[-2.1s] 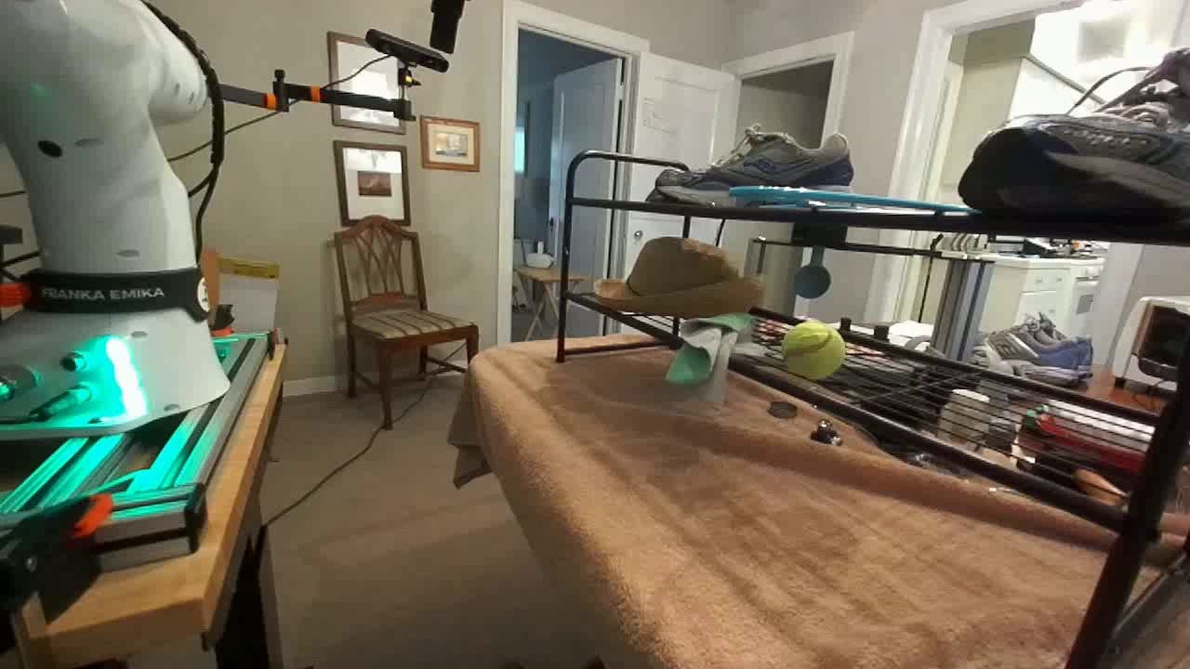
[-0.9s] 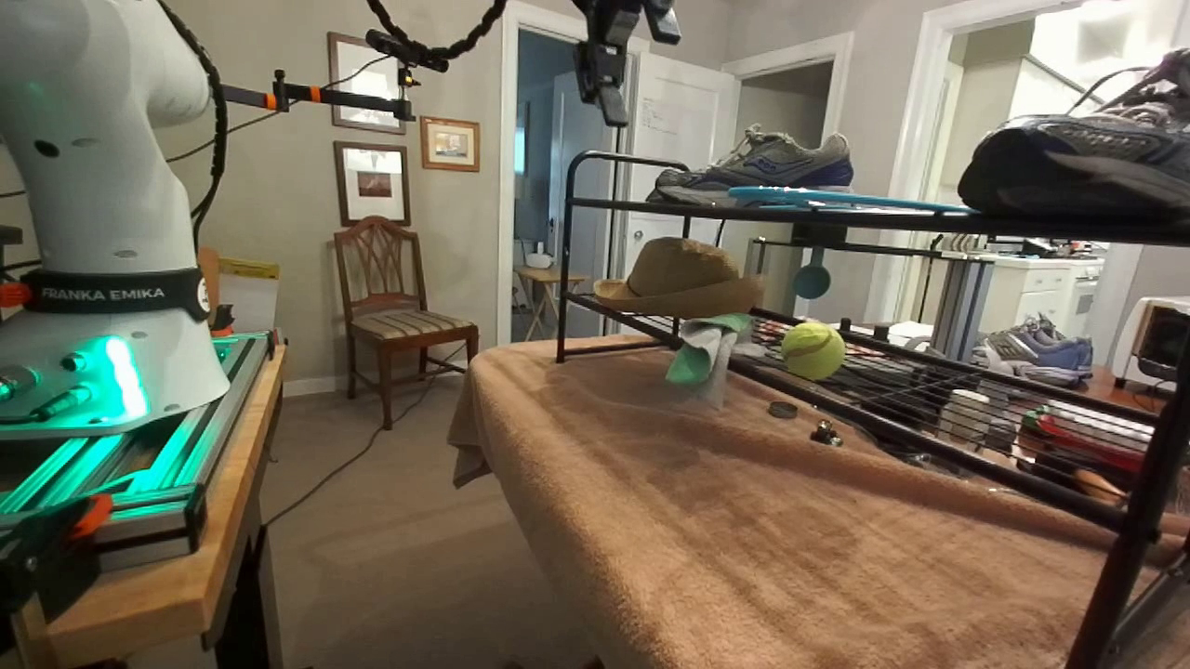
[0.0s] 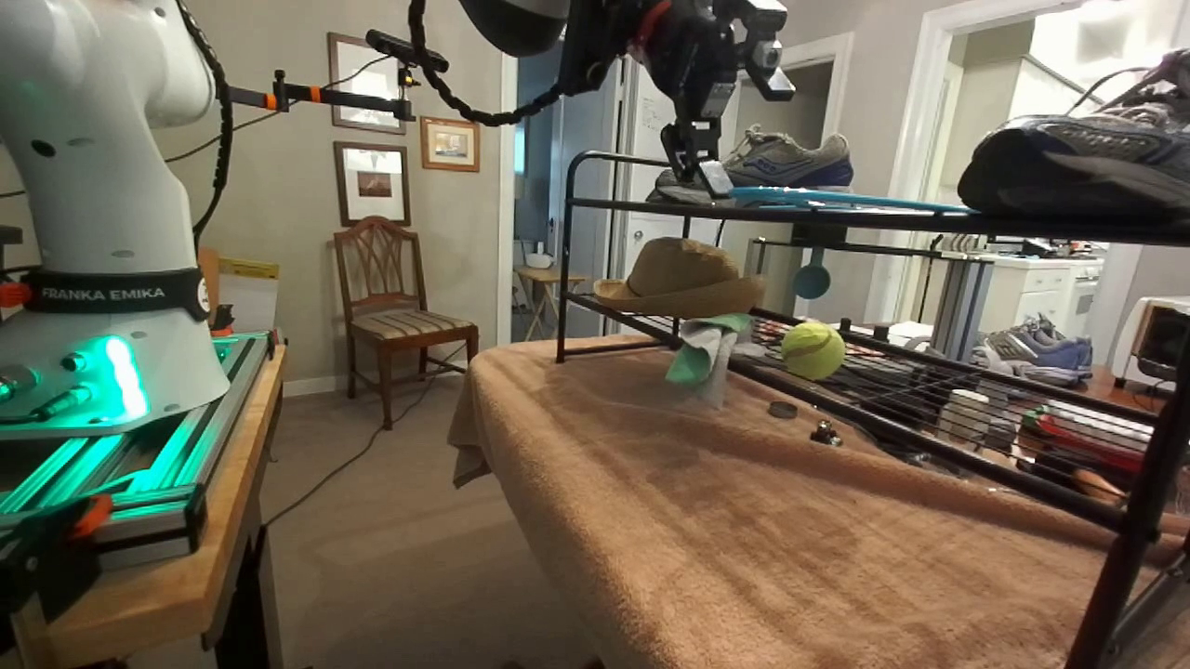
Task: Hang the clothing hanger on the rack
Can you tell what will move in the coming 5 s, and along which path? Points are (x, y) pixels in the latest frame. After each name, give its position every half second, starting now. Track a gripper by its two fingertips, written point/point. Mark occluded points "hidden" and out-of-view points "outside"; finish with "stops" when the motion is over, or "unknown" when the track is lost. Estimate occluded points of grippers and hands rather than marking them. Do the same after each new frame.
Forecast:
gripper: (784, 99)/(729, 192) (819, 126)/(758, 215) (832, 157)/(779, 230) (844, 139)/(796, 208) (855, 119)/(810, 189) (849, 123)/(802, 196) (826, 137)/(781, 206) (822, 131)/(779, 199) (819, 121)/(777, 189) (810, 148)/(775, 204) (823, 164)/(791, 213)

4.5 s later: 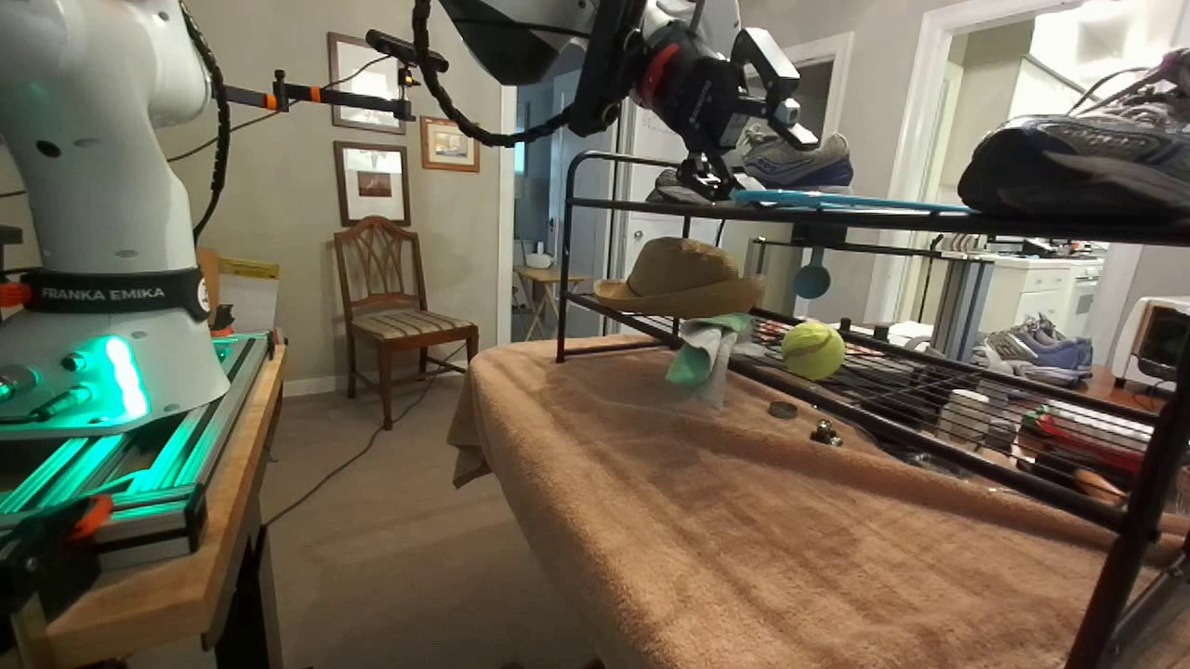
blue plastic clothes hanger: (863, 203) (868, 202) (874, 201) (885, 173) (885, 98) (881, 45) hidden hidden (866, 108) (842, 203) (801, 285)
gripper: (810, 147)/(774, 203) (823, 161)/(790, 214) (822, 178)/(796, 218) (815, 187)/(810, 196) (794, 119)/(789, 128) outside outside outside (610, 11)/(615, 18) (595, 123)/(597, 128) (564, 171)/(566, 175)

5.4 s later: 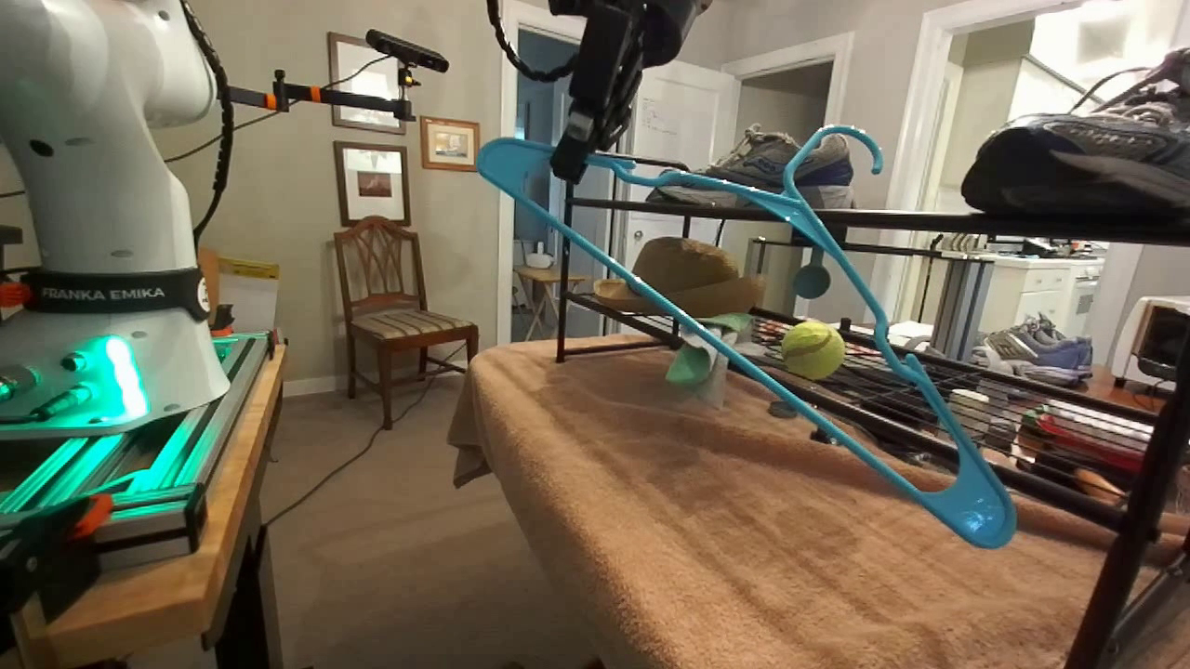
blue plastic clothes hanger: (773, 305) (782, 302) (794, 318) (794, 312) (793, 295) (795, 286) (800, 284) (793, 287) (780, 303) (813, 332) (840, 372)
gripper: (564, 171)/(565, 176) (578, 151)/(578, 156) (598, 148)/(598, 153) (620, 133)/(618, 139) (636, 111)/(633, 117) (641, 96)/(638, 102) (657, 88)/(653, 94) (668, 89)/(664, 95) (658, 94)/(655, 99) (666, 136)/(662, 141) (678, 212)/(676, 215)

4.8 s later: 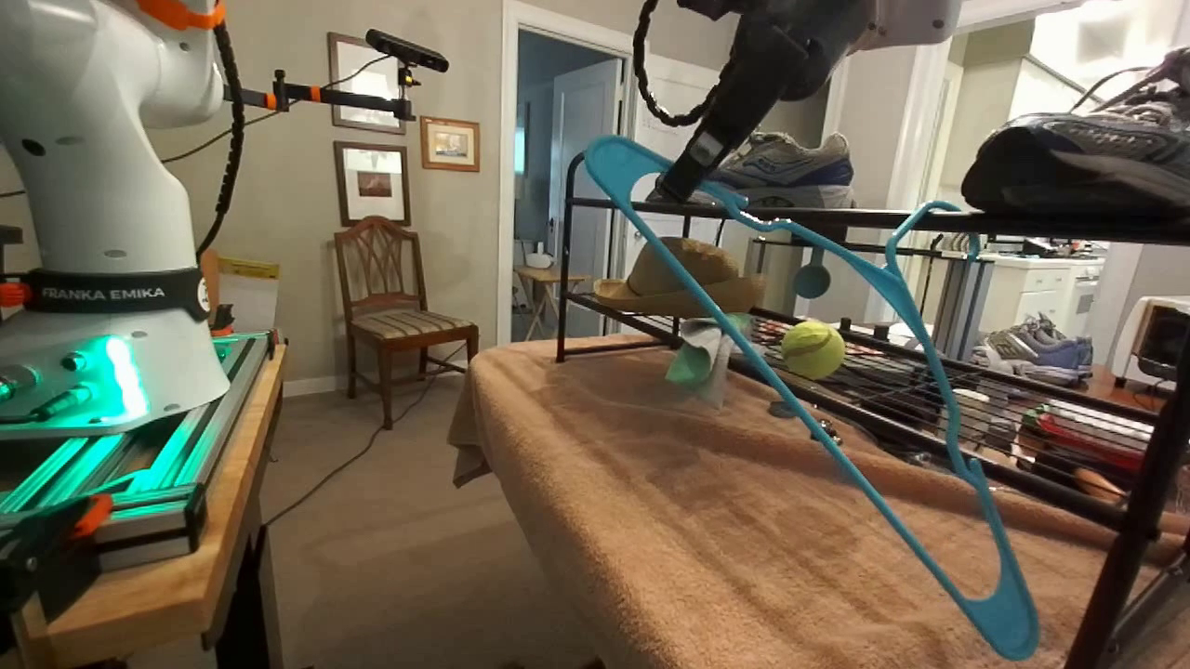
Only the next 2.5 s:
blue plastic clothes hanger: (835, 364) (847, 384) (841, 396) (856, 415) stops
gripper: (674, 188)/(671, 192) (666, 233)/(664, 236) (668, 230)/(657, 255) (693, 161)/(668, 223) (663, 129)/(634, 182) (617, 68)/(579, 112)

